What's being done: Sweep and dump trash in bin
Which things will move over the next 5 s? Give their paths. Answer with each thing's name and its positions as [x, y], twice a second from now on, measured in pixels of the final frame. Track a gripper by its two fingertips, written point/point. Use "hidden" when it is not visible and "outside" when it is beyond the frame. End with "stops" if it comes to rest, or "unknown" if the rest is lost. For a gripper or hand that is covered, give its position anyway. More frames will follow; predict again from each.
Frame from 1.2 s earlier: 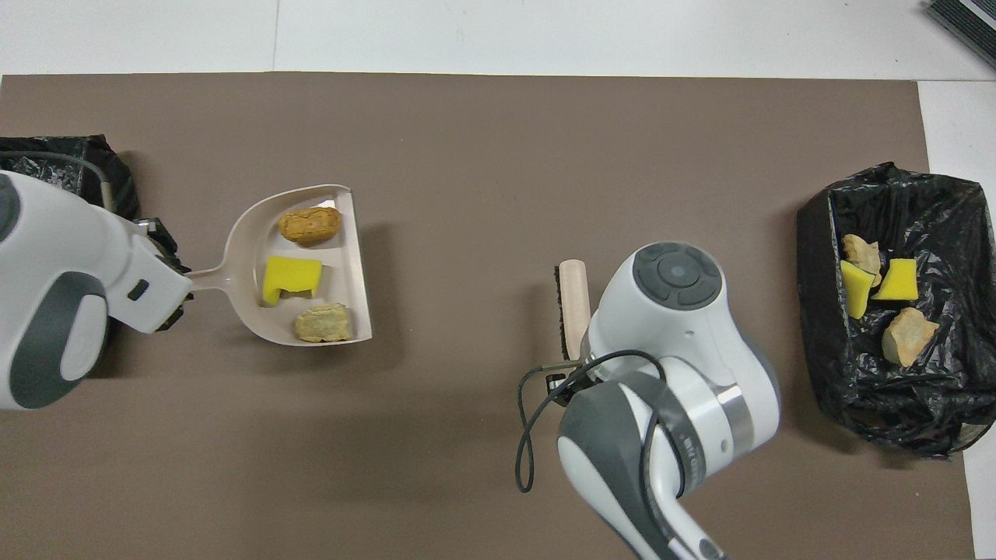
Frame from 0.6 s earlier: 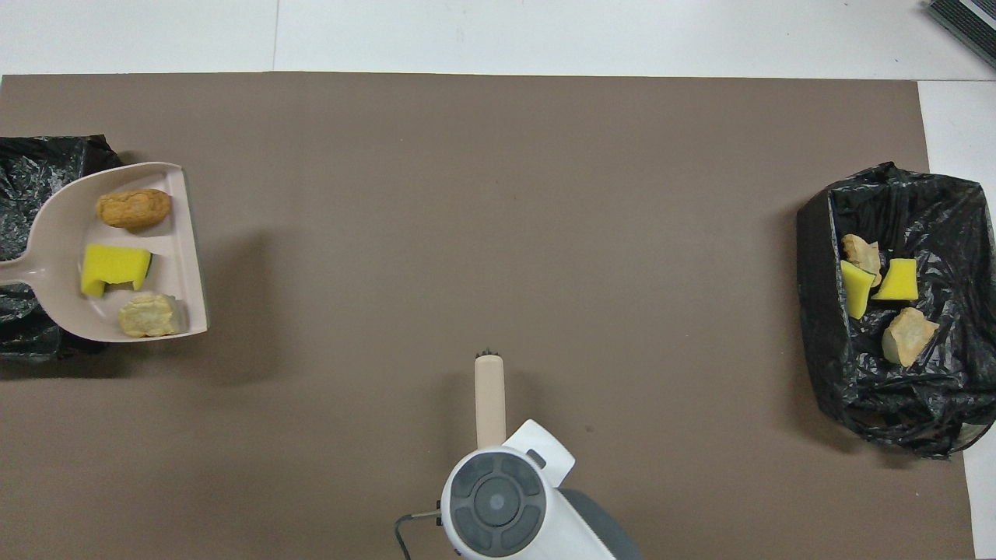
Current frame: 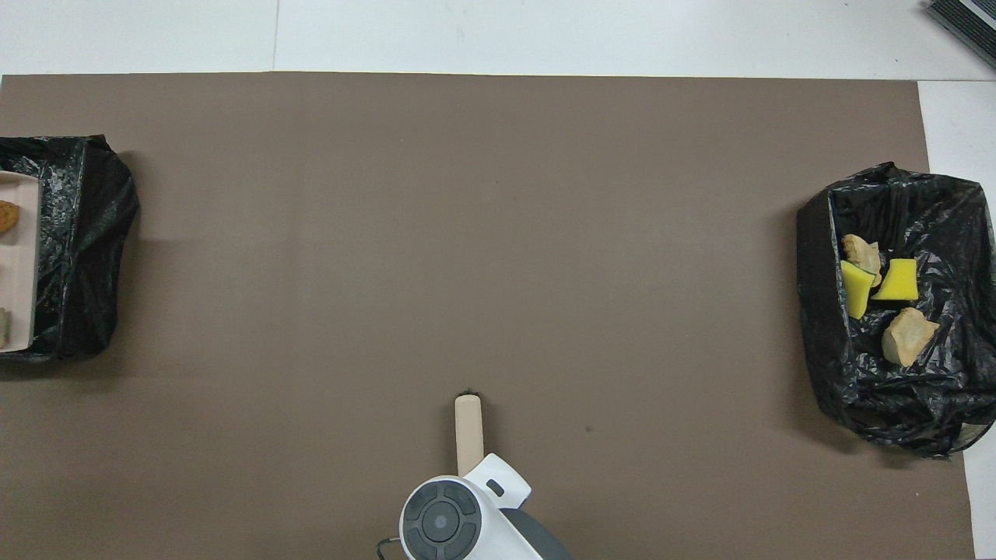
beige dustpan: [6, 261] [3, 226] [2, 191] hidden hidden [196, 274] [298, 283] [438, 235] [465, 222] stops
orange-brown nugget: [2, 216] hidden [2, 213] [32, 234] [48, 246] hidden hidden [48, 246] [48, 246] [48, 246] hidden
robot's left gripper: outside outside outside outside outside [155, 300]/[153, 278] [324, 298]/[313, 281] [430, 308]/[412, 301] [464, 292]/[442, 290] [415, 264]/[355, 266] [255, 273]/[186, 273]
robot's right gripper: [484, 537]/[467, 538] [499, 512]/[447, 513] [577, 384]/[511, 379] [706, 295]/[637, 297] [840, 256]/[770, 258] [898, 260]/[825, 259] [959, 276]/[879, 273] [973, 278]/[890, 271] [989, 274]/[902, 270] [972, 265]/[887, 263] [958, 272]/[873, 269]

